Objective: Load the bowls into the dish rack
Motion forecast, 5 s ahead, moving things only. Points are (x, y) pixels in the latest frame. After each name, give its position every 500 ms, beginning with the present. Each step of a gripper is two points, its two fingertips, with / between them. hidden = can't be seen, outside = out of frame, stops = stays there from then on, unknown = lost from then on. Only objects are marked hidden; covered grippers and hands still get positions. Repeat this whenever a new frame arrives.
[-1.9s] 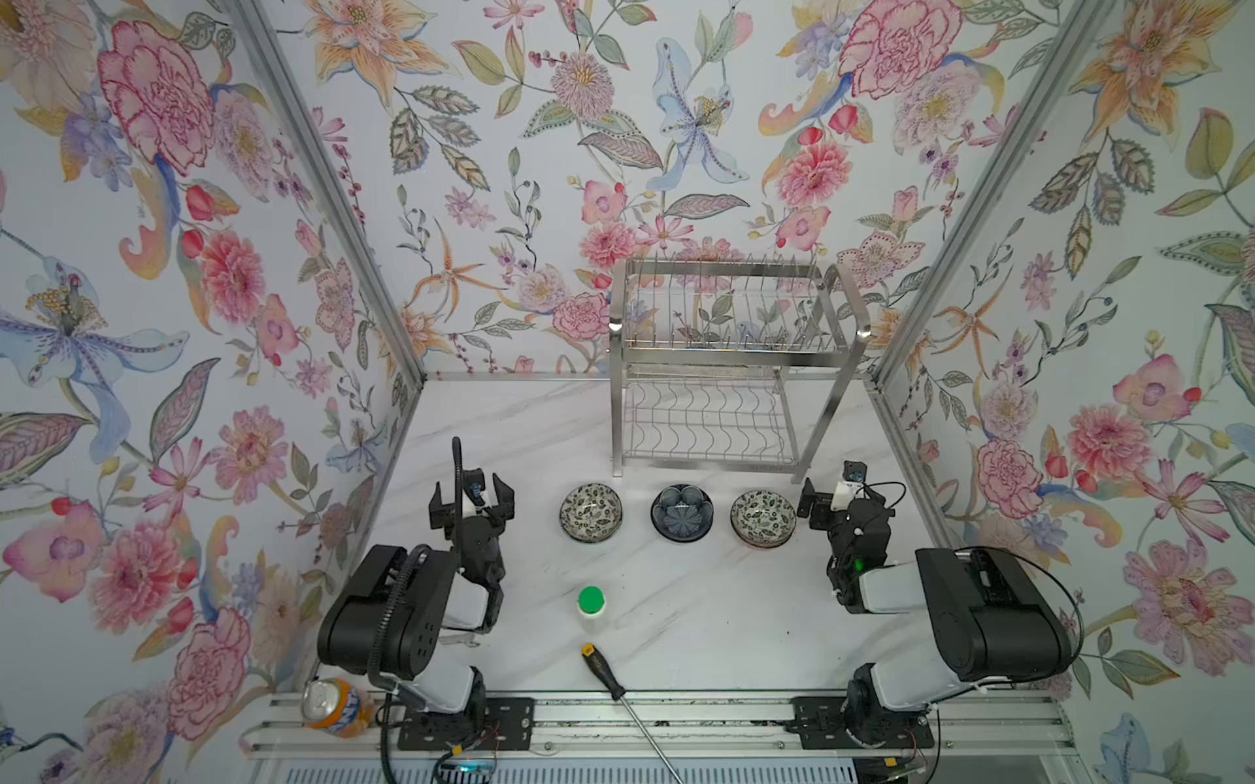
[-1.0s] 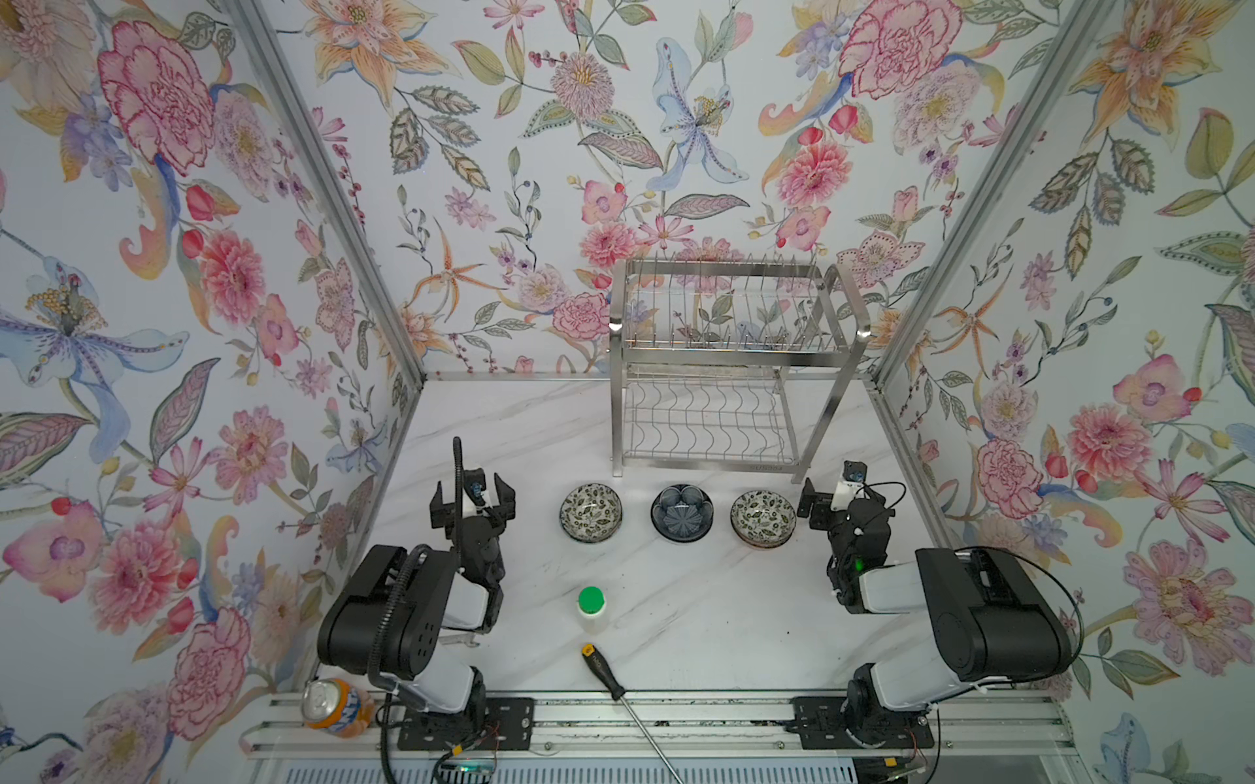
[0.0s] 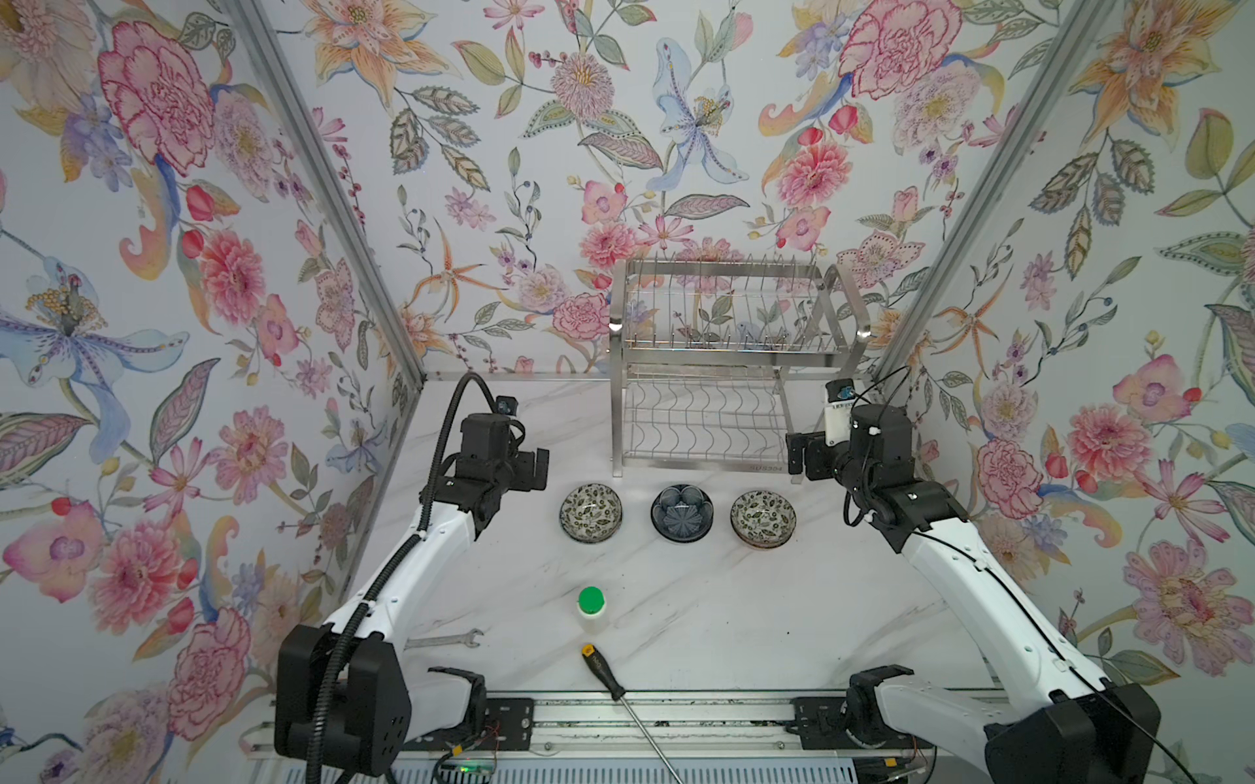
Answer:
robot's left gripper: (491, 452)/(543, 457) (527, 492)/(574, 500) (535, 505)/(580, 514) (528, 506)/(574, 519) (524, 494)/(565, 508) (547, 498)/(571, 506) (559, 502)/(569, 505) (560, 506)/(565, 507) (561, 503)/(565, 504) (561, 496)/(565, 498) (552, 500)/(572, 508)
robot's right gripper: (788, 437)/(844, 429) (815, 445)/(873, 443) stops

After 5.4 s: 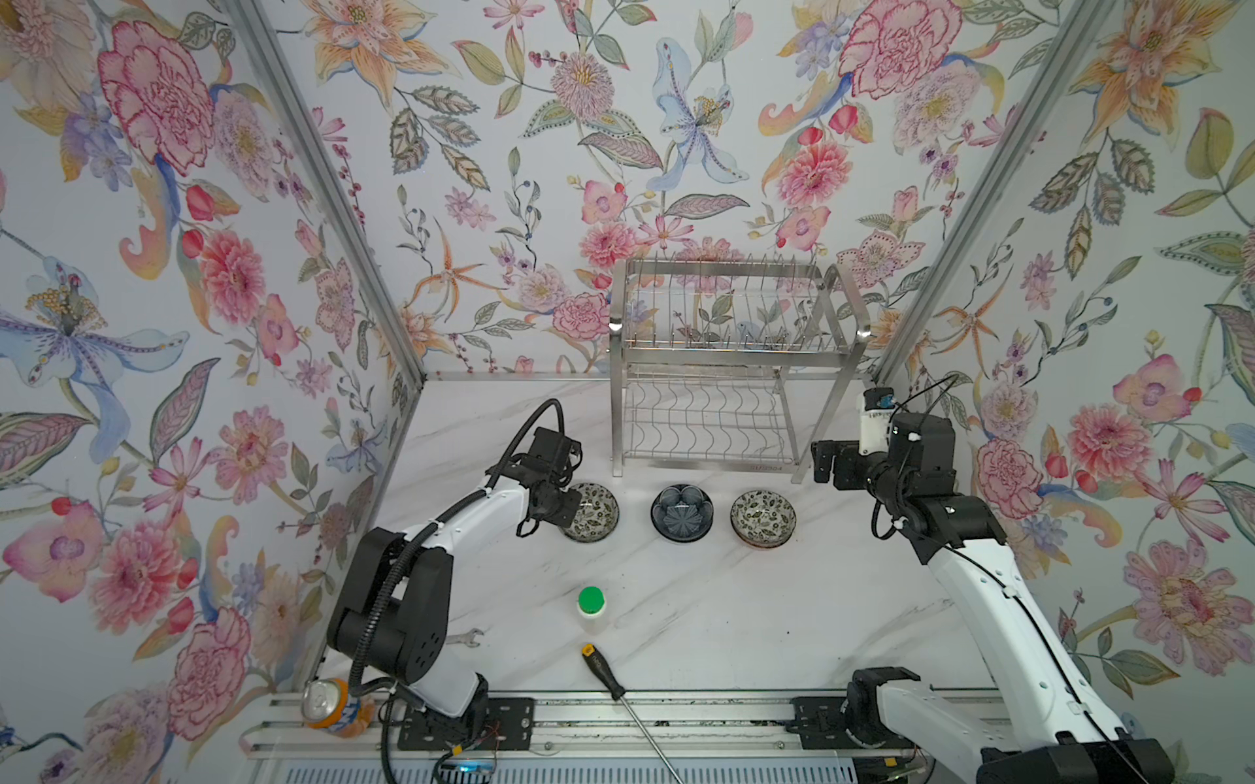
black-and-white leaf-patterned bowl with pink outside: (586, 512) (601, 493) (616, 474) (649, 463) (680, 457) (695, 454) (700, 459) (709, 453) (725, 436) (737, 422) (747, 409)
robot's left gripper: (559, 507)/(566, 510) (564, 501)/(566, 502) (563, 453)/(566, 454) (627, 460)/(630, 460) (659, 440)/(662, 441) (665, 439)/(668, 441) (639, 426)/(684, 446) (592, 418)/(642, 438) (585, 420)/(634, 439) (570, 422)/(620, 440) (564, 426)/(615, 444)
robot's right gripper: (814, 446)/(870, 445) (813, 446)/(869, 445) (782, 451)/(834, 443) (697, 461)/(740, 446) (705, 451)/(736, 444) (710, 448)/(722, 446) (721, 449)/(724, 449) (747, 437)/(750, 436) (741, 417)/(743, 415) (766, 390)/(768, 389) (766, 383)/(768, 381)

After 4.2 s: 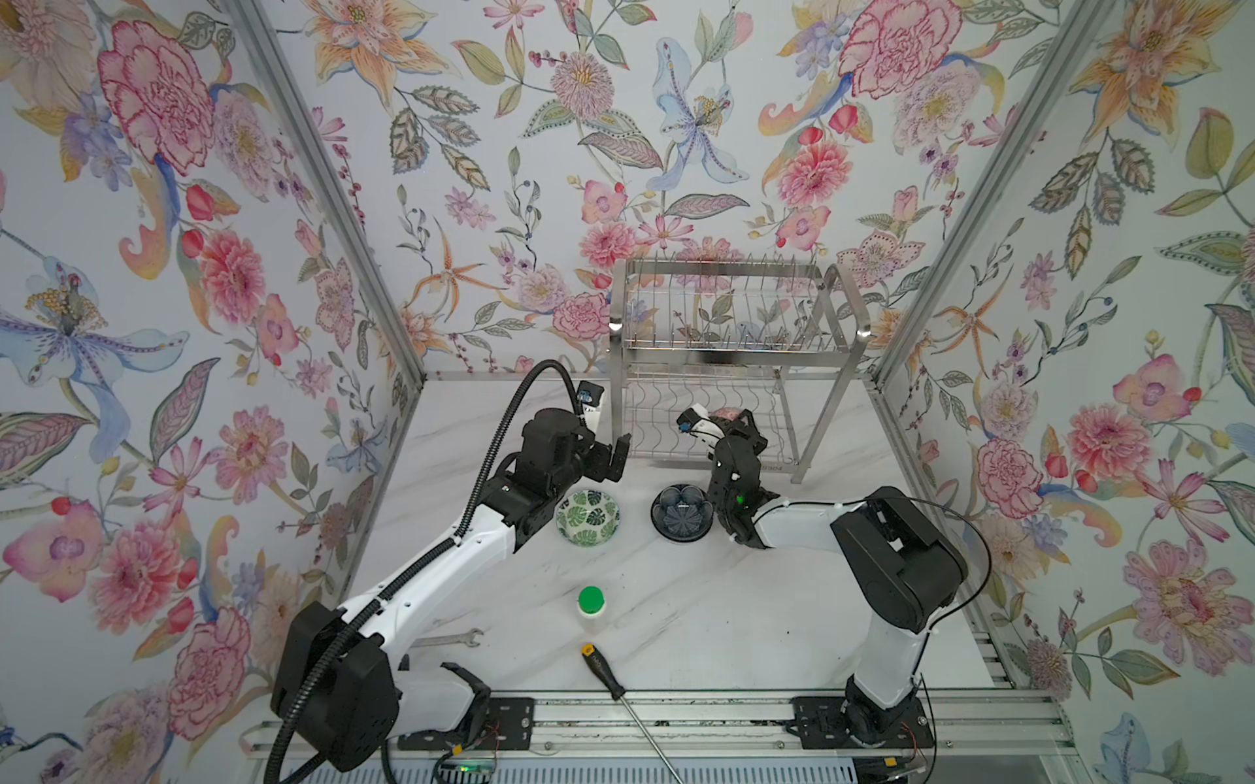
black-and-white leaf-patterned bowl with pink outside: (731, 429) (741, 417) (751, 404) (756, 394) (766, 390) stops
robot's right gripper: (746, 414)/(748, 412) (767, 386)/(769, 384) (765, 381)/(767, 380) (769, 374)/(771, 372) (775, 369)/(777, 368) (778, 372)/(779, 370) (776, 372)/(778, 370) (772, 376)/(777, 371) (763, 382)/(782, 361) (724, 389)/(754, 361) (711, 434)/(748, 404)

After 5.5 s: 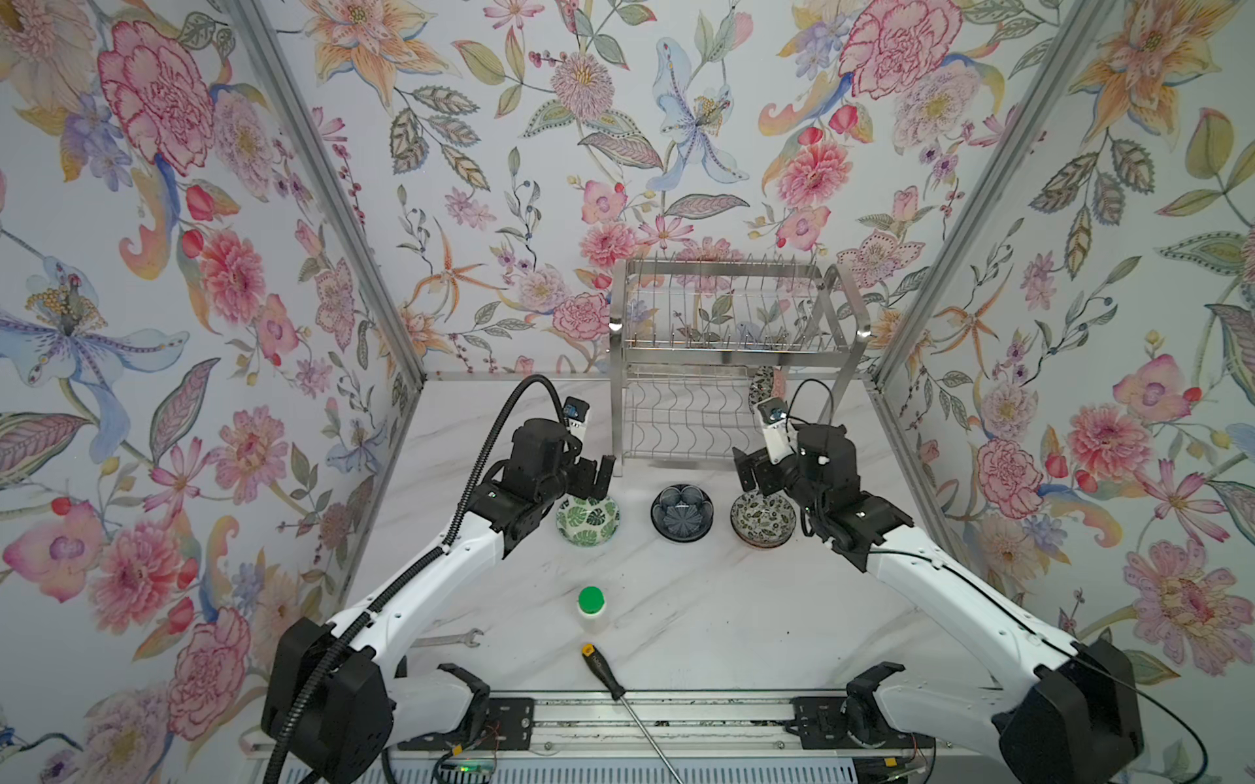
robot's left gripper: (564, 443)/(613, 460) (608, 479)/(653, 500) (641, 494)/(683, 515) (642, 494)/(681, 513) (646, 500)/(668, 511) (652, 503)/(660, 507) stops
robot's right gripper: (734, 451)/(783, 428) (776, 449)/(830, 436) stops

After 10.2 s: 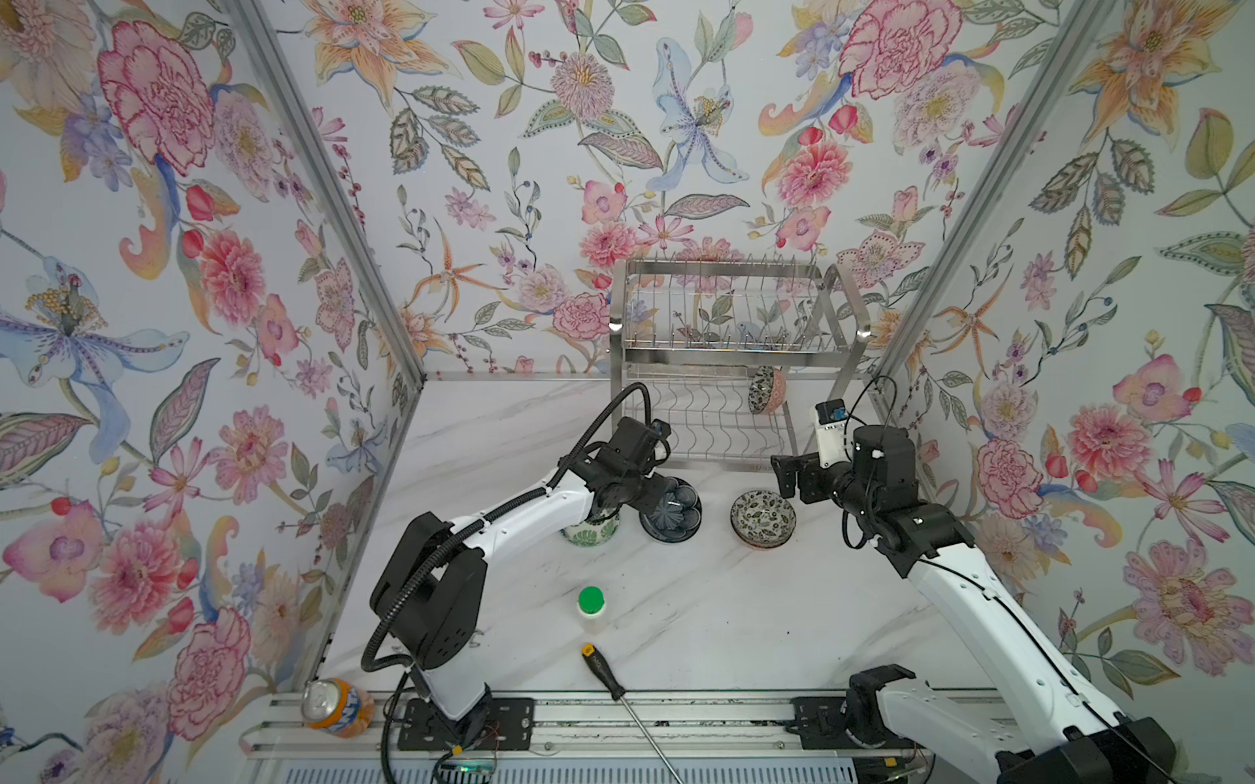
dark blue bowl: (669, 506) (672, 494) (668, 502) (666, 510) (669, 510) (671, 510) (670, 509) (668, 506) (666, 500) (669, 481) (678, 455)
robot's left gripper: (651, 485)/(652, 486) (651, 475)/(653, 475) (653, 457)/(654, 457) (659, 447)/(660, 447) (633, 477)/(658, 488) (624, 496)/(660, 513) (633, 495)/(655, 506) (644, 492)/(647, 494) (644, 486)/(647, 487) (646, 459)/(649, 460) (659, 433)/(662, 434)
robot's right gripper: (773, 459)/(825, 448) (769, 460)/(820, 449) (732, 462)/(776, 454) (702, 474)/(743, 470) (722, 463)/(765, 461) (731, 460)/(775, 459) (734, 459)/(778, 458) (741, 455)/(786, 455) (745, 456)/(789, 455) (746, 454)/(790, 453) (712, 458)/(749, 457)

